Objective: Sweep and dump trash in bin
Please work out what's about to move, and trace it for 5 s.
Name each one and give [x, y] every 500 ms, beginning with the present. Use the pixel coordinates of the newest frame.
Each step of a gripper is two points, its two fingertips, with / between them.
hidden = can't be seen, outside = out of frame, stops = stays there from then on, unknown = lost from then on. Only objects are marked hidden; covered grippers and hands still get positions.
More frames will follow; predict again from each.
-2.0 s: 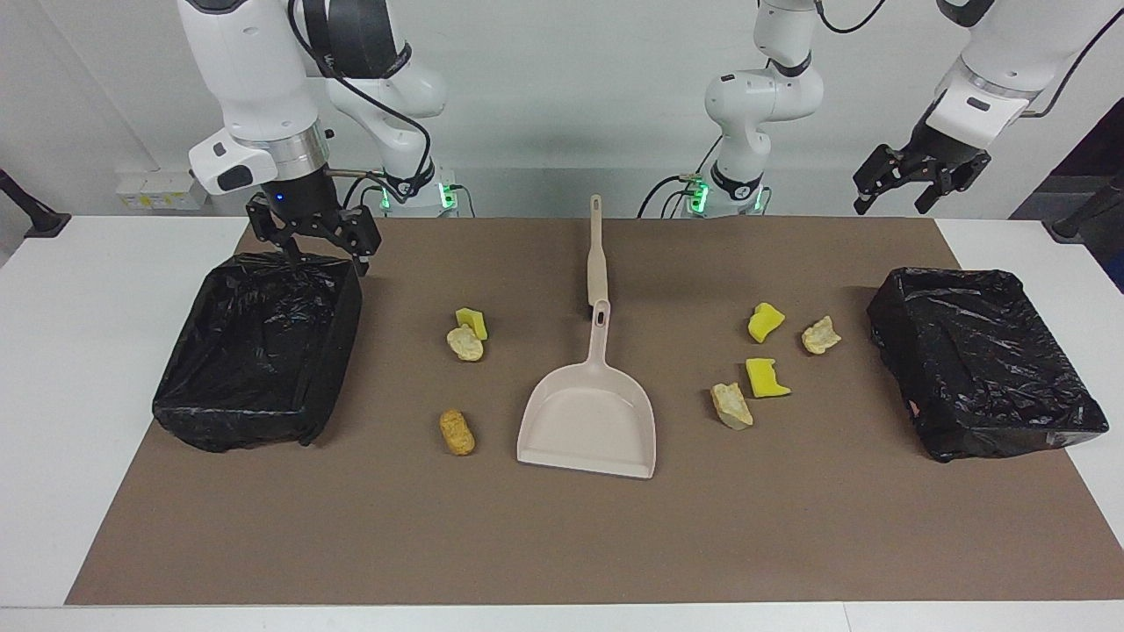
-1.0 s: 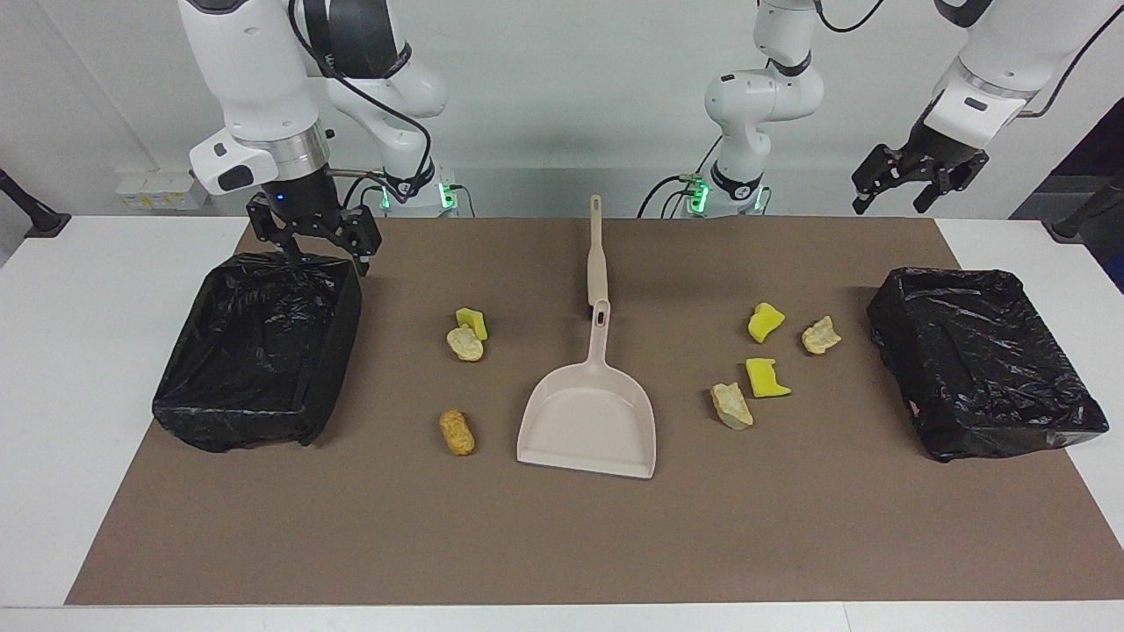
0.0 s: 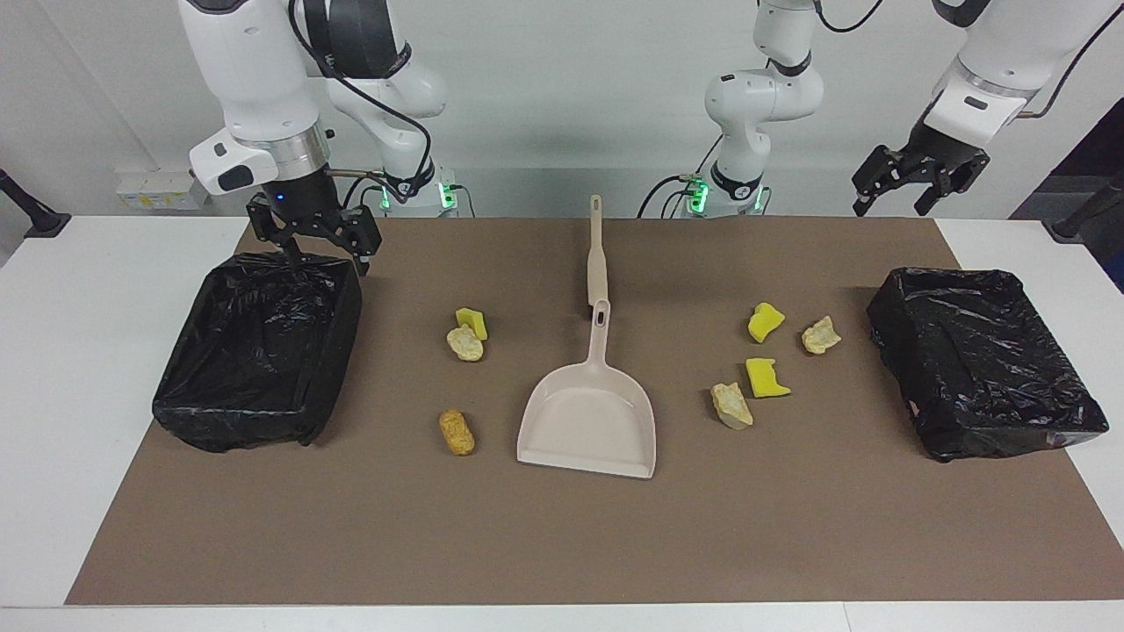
beige dustpan: [588, 409] [588, 409] [588, 409] [588, 409] [588, 409] [588, 409] [588, 409] [590, 411] [590, 417] [580, 411] [592, 385]
beige hand brush: [597, 260] [597, 260] [597, 260] [597, 260] hidden hidden hidden hidden hidden [645, 270] [759, 284]
robot's left gripper: [853, 223]/[911, 222] [809, 242]/[866, 241] [706, 241]/[759, 237] [635, 220]/[684, 222] [592, 231]/[635, 233] [578, 234]/[619, 235] [578, 237]/[619, 238] [589, 244]/[602, 244] [594, 245]/[605, 245] [634, 244]/[645, 243] [742, 259]/[753, 255]
robot's right gripper: [299, 263]/[361, 272] [286, 272]/[349, 281] [358, 313]/[416, 323] [461, 361]/[515, 374] [564, 352]/[614, 365] [561, 352]/[609, 365] [569, 349]/[615, 360] [590, 350]/[608, 353] [552, 357]/[569, 354] [532, 357]/[545, 346] [519, 370]/[523, 355]

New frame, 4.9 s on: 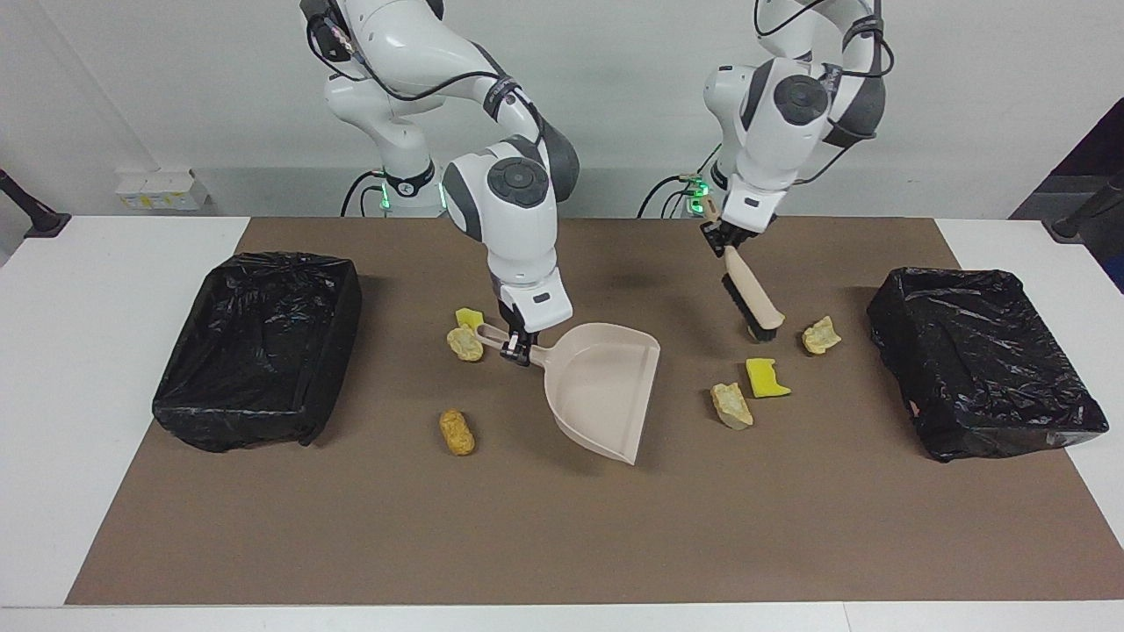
beige hand brush: [745, 281] [801, 292] [832, 302] [823, 305] [754, 329] [760, 323] [785, 318] [828, 318] [814, 331] [763, 320] [729, 311]
yellow sponge piece: hidden hidden [766, 321] [766, 321] [708, 327] [697, 328] stops
yellow L-shaped sponge piece: [766, 377] [766, 377] [766, 377] [766, 377] [742, 389] [761, 389] [785, 387] [791, 383] [788, 381] [752, 377] [726, 374]
beige foam chunk: [820, 335] [820, 336] [819, 340] [814, 342] [730, 366] [718, 368] [718, 367] [718, 367] [718, 367] [707, 366] [698, 365]
robot's left gripper: [711, 252]/[722, 248] [812, 269]/[821, 264] [805, 281]/[815, 277] [760, 294]/[771, 291] [715, 308]/[726, 306] [740, 296]/[751, 293] [753, 293]/[763, 290] [812, 291]/[823, 289] [800, 308]/[811, 307] [735, 291]/[746, 289] [696, 291]/[706, 289]
robot's right gripper: [524, 364]/[531, 350] [523, 385]/[524, 371] [536, 386]/[536, 372] [537, 386]/[536, 372] [550, 386]/[549, 372] stops

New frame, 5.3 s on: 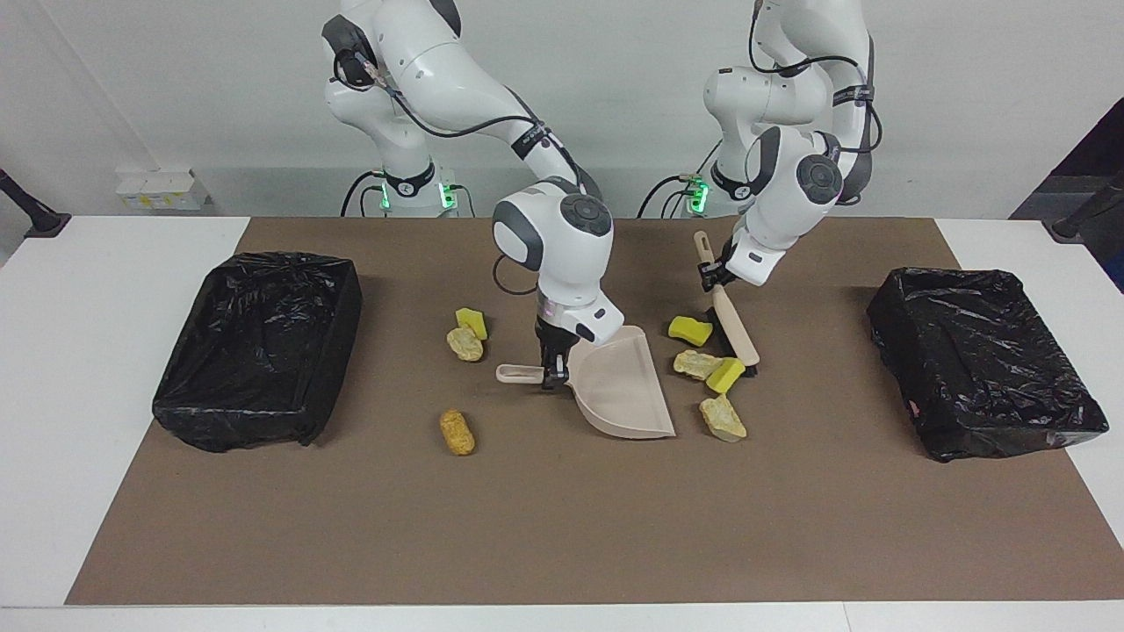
beige hand brush: [729, 311] [660, 307] [663, 316] [702, 301] [751, 331] [734, 359] [676, 338] [682, 298] [688, 261] [658, 269] [641, 304]
yellow sponge piece: [690, 330] [638, 329] [636, 333] [653, 326] [652, 320] [652, 320] [649, 320] [648, 321] [650, 321] [644, 324] [624, 337]
yellow L-shaped sponge piece: [725, 374] [664, 384] [665, 400] [660, 388] [660, 388] [645, 388] [611, 387] [594, 386] stops
beige foam chunk: [697, 365] [620, 348] [613, 350] [616, 351] [616, 351] [616, 351] [616, 349] [615, 346] [615, 346] [610, 345] [592, 344]
beige foam chunk: [722, 418] [715, 418] [715, 418] [715, 418] [715, 418] [693, 412] [648, 402] [629, 399] [629, 399] [628, 396] [627, 388]
robot's left gripper: [661, 291]/[671, 289] [630, 289]/[641, 289] [664, 265]/[675, 267] [713, 281]/[725, 283] [757, 334]/[769, 335] [709, 341]/[721, 342] [657, 304]/[669, 306] [667, 276]/[677, 274] [667, 235]/[676, 228] [627, 247]/[636, 242] [614, 278]/[624, 275]

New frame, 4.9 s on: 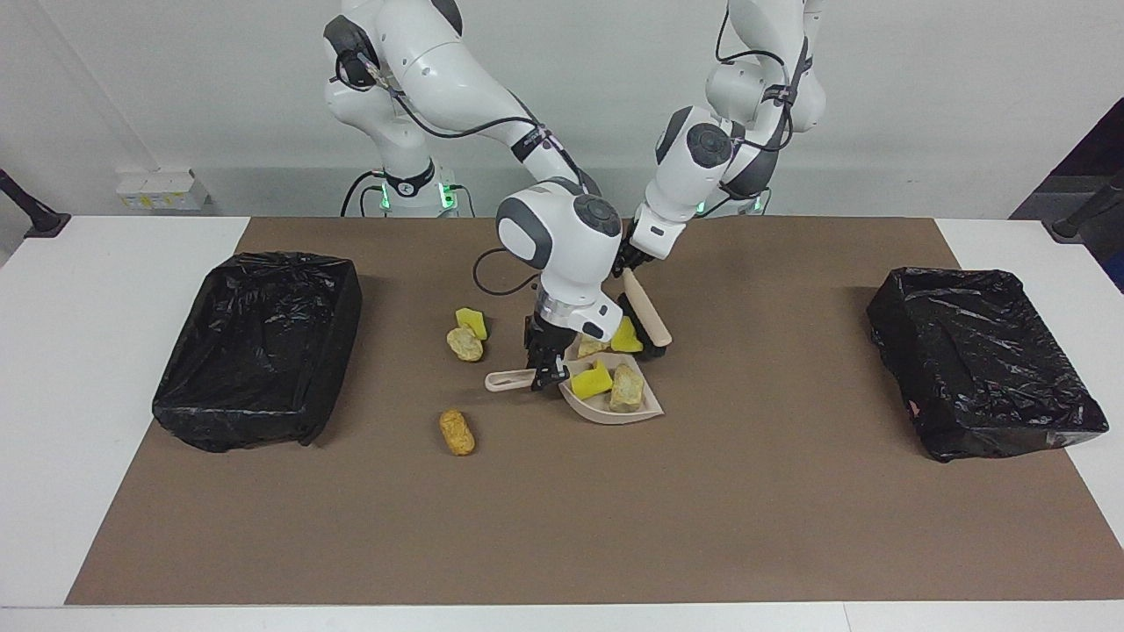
beige dustpan: [595, 379] [595, 377] [595, 377] [595, 377] [554, 369] [469, 355] [319, 341] [248, 328] [205, 323] [189, 327] [190, 325]
beige hand brush: [641, 302] [638, 321] [652, 319] [672, 310] [671, 288] [654, 265] [621, 280] stops
yellow sponge piece: [625, 335] [611, 353] [617, 353] [618, 353] [582, 348] [507, 339] [370, 325] [300, 314] [262, 311] [259, 322] [277, 335]
yellow L-shaped sponge piece: [592, 379] [587, 381] [587, 381] [587, 381] [546, 376] [462, 367] [315, 353] [244, 341] [204, 335] [198, 341] [230, 347]
beige foam chunk: [592, 344] [588, 342] [589, 342] [590, 342] [553, 334] [476, 319] [345, 302] [275, 291] [236, 288] [230, 296] [251, 306]
beige foam chunk: [627, 388] [623, 390] [623, 390] [623, 390] [585, 386] [504, 380] [357, 371] [285, 358] [247, 351] [245, 357] [267, 362]
robot's left gripper: [616, 274]/[626, 272] [611, 293]/[622, 291] [624, 291]/[635, 290] [647, 288]/[658, 287] [683, 247]/[695, 247] [644, 233]/[656, 233] [605, 257]/[617, 256] [605, 258]/[616, 258] [606, 258]/[619, 258] [597, 256]/[633, 255] [613, 271]/[653, 266]
robot's right gripper: [536, 389]/[530, 376] [536, 390]/[530, 377] [536, 390]/[530, 377] [536, 390]/[530, 377] [519, 390]/[514, 377] [407, 366]/[406, 350] [242, 345]/[247, 328] [142, 328]/[148, 312] [117, 326]/[120, 310] [103, 328]/[104, 311] [112, 315]/[110, 296]

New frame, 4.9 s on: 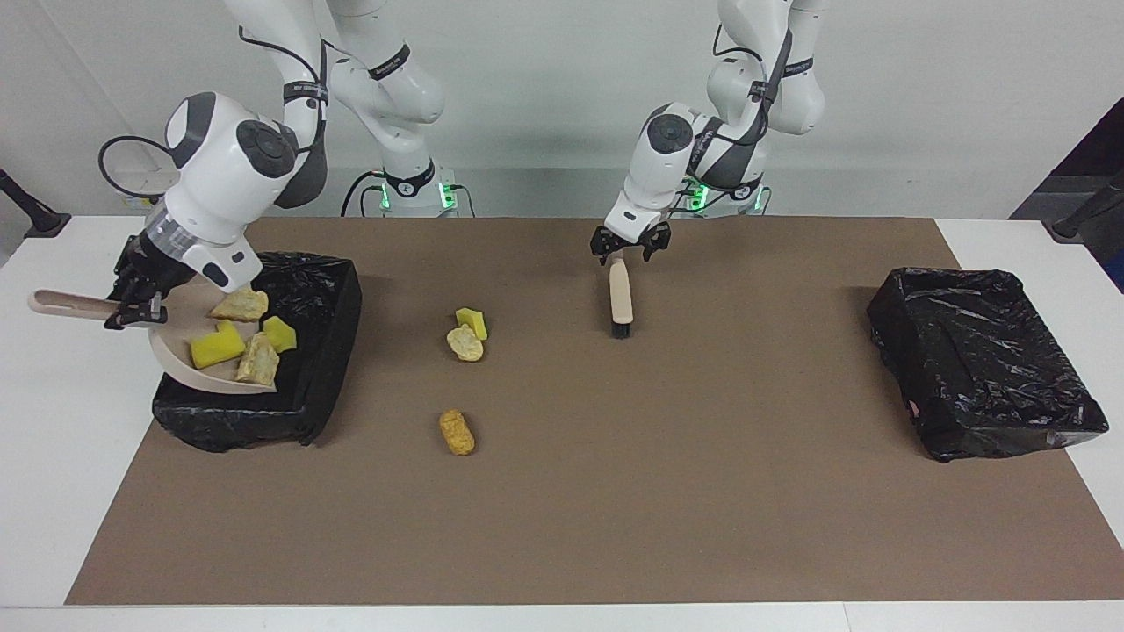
beige dustpan: [193, 330] [181, 308] [166, 297] [164, 299] [246, 328] [376, 384] [484, 442] [585, 458] [605, 443] [641, 424] [646, 421]
yellow L-shaped sponge piece: [218, 346] [268, 351] [278, 357] [276, 358] [276, 358] [276, 358] [274, 362] [269, 374] stops
beige foam chunk: [241, 304] [281, 315] [296, 318] stops
beige foam chunk: [258, 360] [292, 367] [302, 369] [302, 369] [302, 369] hidden [302, 369] stops
robot's left gripper: [603, 263]/[642, 259] [656, 288]/[695, 281] [749, 277]/[790, 273] [816, 265]/[860, 262] [843, 243]/[892, 240] [879, 198]/[935, 194] stops
robot's right gripper: [112, 325]/[110, 307] [105, 290]/[102, 270] [87, 272]/[86, 253] [86, 269]/[92, 252] [180, 300]/[193, 287] [320, 346]/[338, 338] [457, 389]/[476, 384] [554, 396]/[572, 395] [596, 382]/[614, 382] [628, 363]/[645, 363] [631, 362]/[649, 362]

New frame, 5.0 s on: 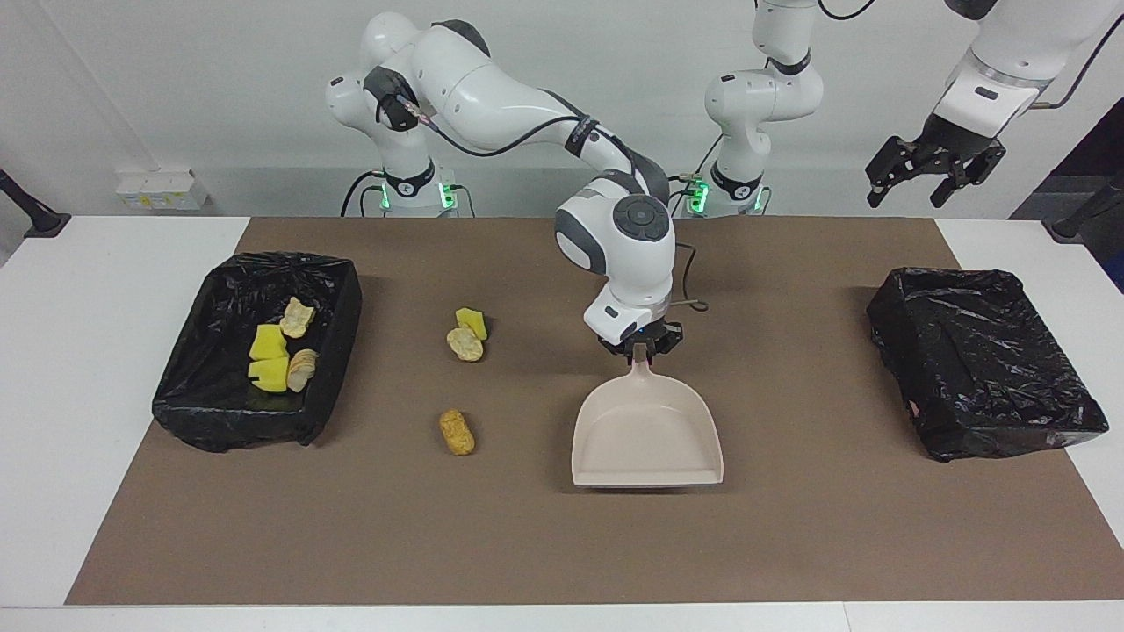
robot's right gripper: [631, 362]/[649, 362] [624, 362]/[656, 362] [612, 352]/[662, 351] [580, 276]/[630, 278] [559, 246]/[604, 249] [566, 236]/[607, 239] [573, 242]/[614, 243] [589, 244]/[629, 243] [597, 245]/[630, 244] [610, 245]/[621, 245] [615, 246]/[626, 246]

